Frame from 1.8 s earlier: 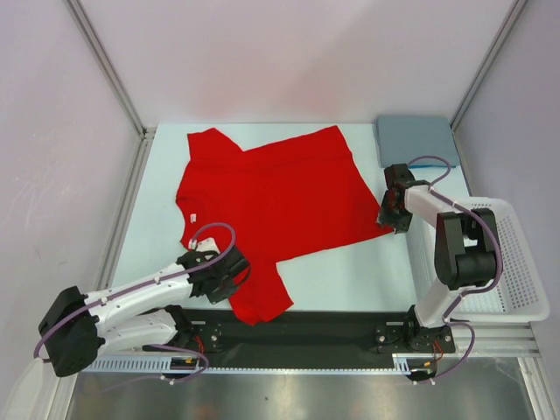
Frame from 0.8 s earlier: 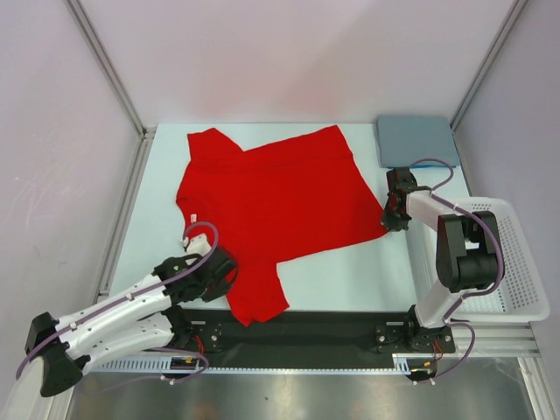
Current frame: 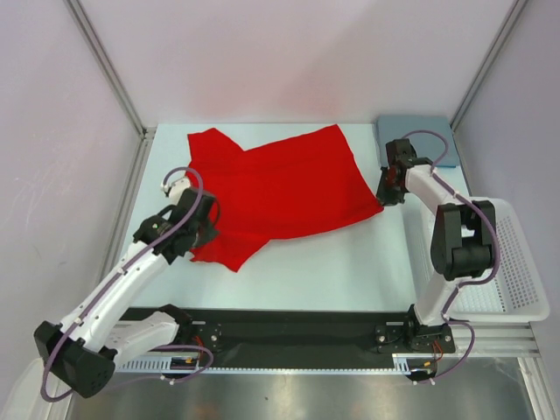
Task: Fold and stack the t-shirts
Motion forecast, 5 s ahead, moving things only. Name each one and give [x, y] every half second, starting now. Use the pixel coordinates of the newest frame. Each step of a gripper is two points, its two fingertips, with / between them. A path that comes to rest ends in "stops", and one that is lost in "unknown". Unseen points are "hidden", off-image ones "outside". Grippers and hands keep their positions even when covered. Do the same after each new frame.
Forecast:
robot's left gripper: [209, 231]/[209, 231] [210, 205]/[210, 205] [204, 198]/[204, 198] [200, 199]/[200, 199] [200, 196]/[200, 196] [198, 192]/[202, 191] [180, 198]/[194, 193] [199, 234]/[202, 233] [199, 246]/[199, 246] [196, 247]/[196, 247] [197, 239]/[197, 239]
robot's right gripper: [382, 204]/[382, 204] [374, 189]/[375, 190] [370, 181]/[370, 181] [365, 179]/[366, 179] [363, 175]/[364, 176] [360, 174]/[364, 175] [353, 165]/[366, 168] [247, 217]/[256, 220] [241, 213]/[246, 217] [245, 220]/[252, 226] [243, 220]/[250, 226]

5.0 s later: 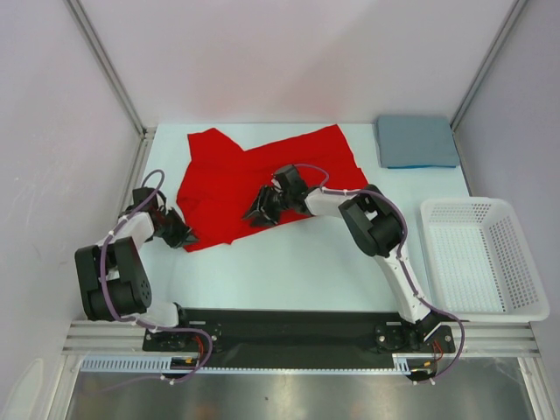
robot's left gripper: [197, 240]/[197, 240] [193, 242]/[193, 242] [192, 239]/[192, 239] [192, 237]/[192, 237] [196, 220]/[196, 220] [199, 200]/[203, 196] [200, 196]/[205, 193] [203, 202]/[207, 201] [205, 202]/[206, 202] [203, 200]/[203, 200] [193, 197]/[204, 193]
robot's right gripper: [243, 220]/[250, 225] [242, 212]/[247, 217] [243, 198]/[247, 204] [249, 199]/[254, 205] [249, 200]/[253, 207] [250, 204]/[253, 209] [253, 204]/[255, 208] [251, 203]/[254, 208] [251, 202]/[253, 205] [258, 199]/[258, 199] [260, 198]/[263, 202]

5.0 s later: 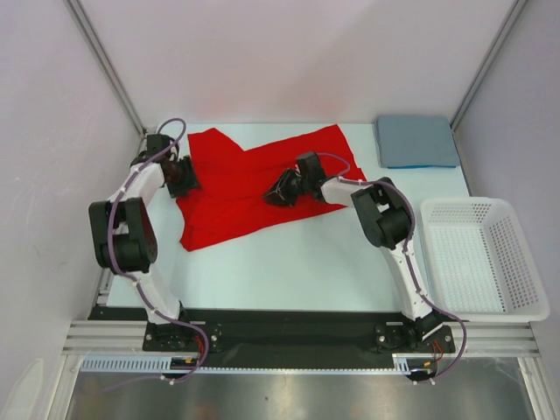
red t-shirt: [271, 186] [271, 186] [271, 186] [271, 186] [271, 186] [271, 186] [271, 188] [270, 197] [270, 209] stops
robot's left gripper: [190, 194]/[202, 189] [186, 225]/[200, 217] [191, 256]/[203, 241] [189, 258]/[200, 243] [189, 256]/[198, 243] [189, 250]/[193, 245] [187, 247]/[187, 247] [175, 258]/[175, 258] [171, 266]/[171, 266] [162, 277]/[173, 255] [164, 211]/[175, 200]
robot's right gripper: [263, 197]/[267, 201] [323, 185]/[335, 190] [363, 201]/[376, 208] [370, 196]/[381, 205] [367, 192]/[376, 202] [368, 194]/[374, 200] [372, 201]/[372, 201] [378, 229]/[378, 229] [377, 257]/[377, 257] [373, 231]/[384, 236] [362, 185]/[381, 196]

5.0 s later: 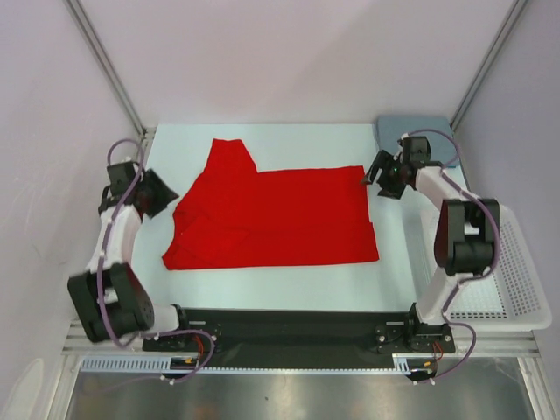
robot's left gripper: [167, 205]/[177, 196] [185, 178]/[193, 175] [187, 183]/[198, 180] [192, 188]/[202, 184] [196, 182]/[205, 178] [196, 179]/[206, 175] [199, 172]/[209, 166] [197, 159]/[206, 154] [206, 161]/[214, 157] [209, 161]/[215, 161] [213, 161]/[213, 161]
robot's right gripper: [361, 183]/[378, 193] [356, 160]/[367, 164] [359, 177]/[370, 182] [358, 170]/[369, 174] [358, 164]/[365, 167] [359, 166]/[364, 167] [361, 167]/[361, 167] [360, 167]/[360, 167] stops

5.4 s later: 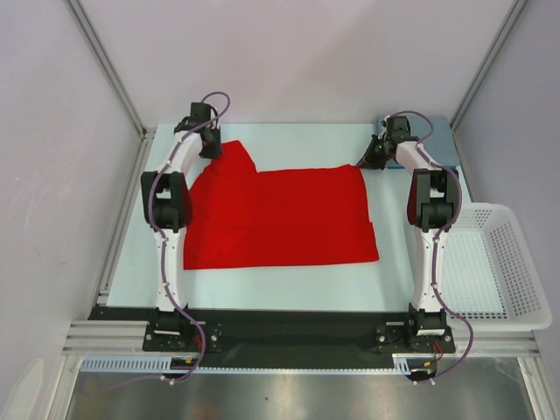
red t-shirt: [270, 213] [270, 213] [271, 213] [271, 214] [272, 217] [272, 224] [272, 230] stops
robot's left gripper: [219, 157]/[219, 157] [216, 150]/[216, 150] [215, 149]/[215, 149] [210, 152]/[210, 152] [204, 163]/[204, 163] [201, 184]/[201, 184] [196, 195]/[196, 195] [193, 207]/[193, 207] [191, 215]/[191, 215] [190, 224]/[190, 224] [173, 215]/[191, 209]
robot's right gripper: [358, 167]/[358, 167] [360, 167]/[360, 167] [363, 164]/[363, 164] [367, 162]/[367, 162] [367, 172]/[367, 172] [368, 181]/[368, 181] [370, 187]/[370, 187] [371, 199]/[371, 199] [371, 212]/[371, 212] [371, 214]/[371, 214] [368, 212]/[380, 217]

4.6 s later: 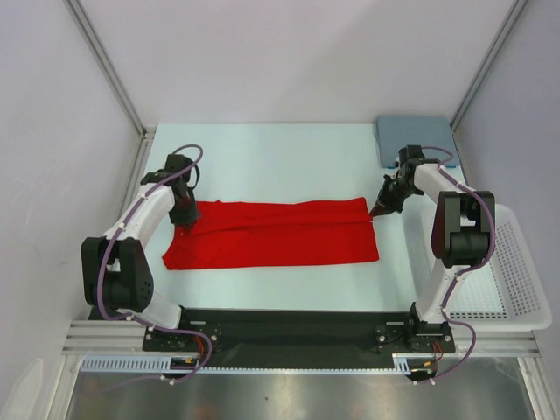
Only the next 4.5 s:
robot's left gripper: [189, 226]/[191, 226] [171, 210]/[188, 203] [174, 208]/[193, 201] [178, 208]/[195, 203] [187, 204]/[187, 204] [182, 203]/[182, 203] [178, 198]/[186, 195] [179, 201]/[188, 197] [182, 202]/[190, 199] [184, 201]/[189, 199]
robot's right gripper: [372, 215]/[372, 215] [368, 206]/[379, 211] [358, 196]/[371, 200] [355, 200]/[367, 204] [364, 201]/[364, 201] [367, 200]/[367, 200] [365, 195]/[369, 197] stops

